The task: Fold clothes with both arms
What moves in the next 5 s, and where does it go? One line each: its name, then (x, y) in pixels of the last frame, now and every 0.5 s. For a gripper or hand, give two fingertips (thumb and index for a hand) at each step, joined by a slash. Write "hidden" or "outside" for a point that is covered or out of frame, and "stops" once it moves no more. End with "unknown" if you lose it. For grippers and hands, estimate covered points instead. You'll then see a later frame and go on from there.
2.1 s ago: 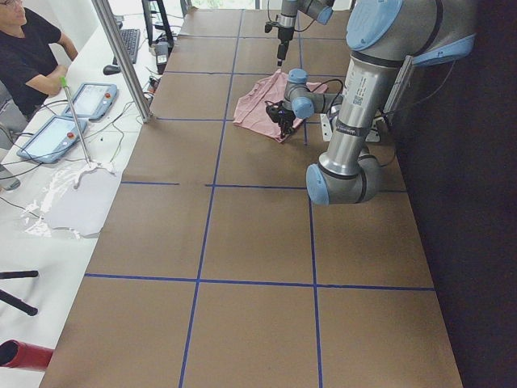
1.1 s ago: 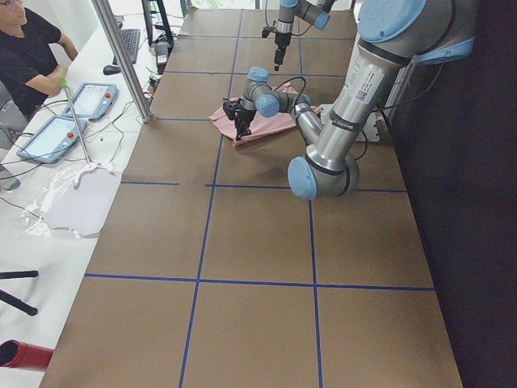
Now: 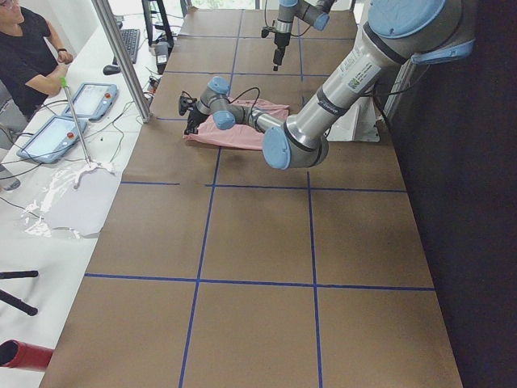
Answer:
human hand on the right: (60, 61)/(66, 64) (51, 42)/(54, 40) (42, 22)/(41, 16) (38, 13)/(35, 5) stops
robot's left gripper: (187, 134)/(187, 134) (186, 136)/(186, 127) (219, 140)/(215, 124) (273, 145)/(263, 132) (292, 150)/(280, 138) (294, 153)/(283, 142) (293, 153)/(285, 145) (287, 149)/(287, 148) (289, 140)/(289, 139) stops
robot's right gripper: (276, 72)/(279, 66) (274, 72)/(278, 67) (273, 72)/(277, 67) (273, 72)/(277, 67) (273, 72)/(277, 67) (273, 72)/(277, 67) (273, 72)/(276, 67) (273, 72)/(276, 67) (273, 73)/(277, 68) (279, 91)/(287, 85) (281, 106)/(290, 99)

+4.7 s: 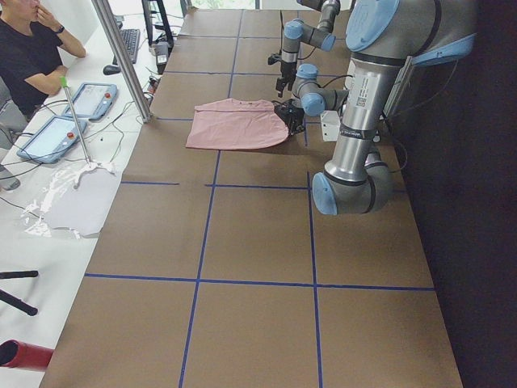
pink shirt: (238, 125) (238, 125) (238, 125) (238, 125) (238, 125) (238, 125) (239, 125) (240, 125) (251, 124) stops
human hand on the right: (38, 14)/(36, 6) (38, 14)/(36, 5) (37, 14)/(36, 5) (45, 14)/(43, 9) (54, 14)/(53, 15) (63, 14)/(63, 21) (57, 13)/(55, 14) (46, 12)/(41, 4) (39, 13)/(35, 4) stops
robot's left gripper: (290, 137)/(290, 137) (290, 137)/(290, 136) (290, 137)/(290, 136) (290, 137)/(290, 136) (290, 137)/(290, 137) (290, 137)/(290, 137) (290, 137)/(290, 137) (290, 136)/(290, 136) (302, 128)/(302, 128) (309, 122)/(309, 122) (286, 120)/(286, 119)
robot's right gripper: (281, 98)/(289, 92) (280, 110)/(290, 103) (279, 113)/(288, 106) (278, 113)/(288, 106) (278, 113)/(287, 106) (280, 113)/(285, 109) (281, 110)/(282, 109) (282, 107)/(282, 106) (292, 101)/(292, 101) (296, 99)/(297, 99) (279, 94)/(279, 94)

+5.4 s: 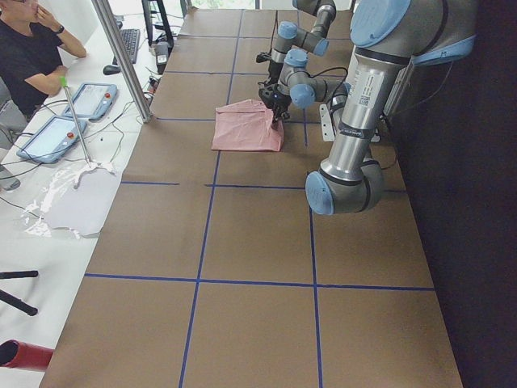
pink shirt: (248, 127) (243, 127) (239, 128) (236, 127) (235, 126) stops
robot's left gripper: (273, 122)/(273, 122) (245, 121)/(245, 121) (211, 135)/(206, 127) (209, 139)/(200, 123) (203, 143)/(196, 126) (201, 148)/(194, 130) (200, 150)/(194, 132) (202, 150)/(196, 132) (203, 150)/(196, 132) (190, 156)/(186, 136) (166, 189)/(171, 167)
robot's right gripper: (267, 99)/(268, 99) (242, 101)/(243, 101) (210, 104)/(214, 103) (196, 93)/(209, 90) (203, 91)/(212, 85) (222, 111)/(224, 100) (225, 120)/(224, 106) (219, 115)/(217, 101) (202, 97)/(200, 83) (195, 59)/(193, 47) (212, 16)/(209, 7)

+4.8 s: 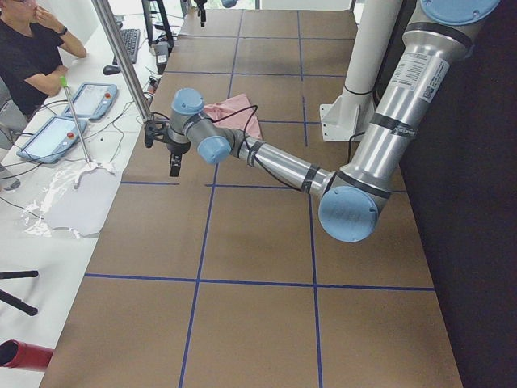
human hand on the right: (36, 15)/(29, 7) (40, 16)/(38, 9) (44, 17)/(47, 10) (58, 24)/(63, 19) (68, 29)/(73, 25) (67, 28)/(72, 24) (62, 26)/(67, 21) (53, 23)/(56, 17) (43, 20)/(45, 13) (44, 15)/(44, 8) (46, 10)/(43, 2)
robot's left gripper: (172, 177)/(174, 156) (165, 217)/(176, 194) (189, 251)/(204, 226) (199, 261)/(213, 235) (210, 271)/(221, 244) (220, 277)/(228, 249) (224, 278)/(233, 251) (226, 278)/(234, 251) (227, 278)/(235, 250) (227, 278)/(235, 251) (229, 274)/(234, 246)
robot's right gripper: (205, 27)/(201, 17) (231, 2)/outside outside (248, 8)/(249, 2) (249, 12)/(251, 6) (255, 14)/(256, 7) stops

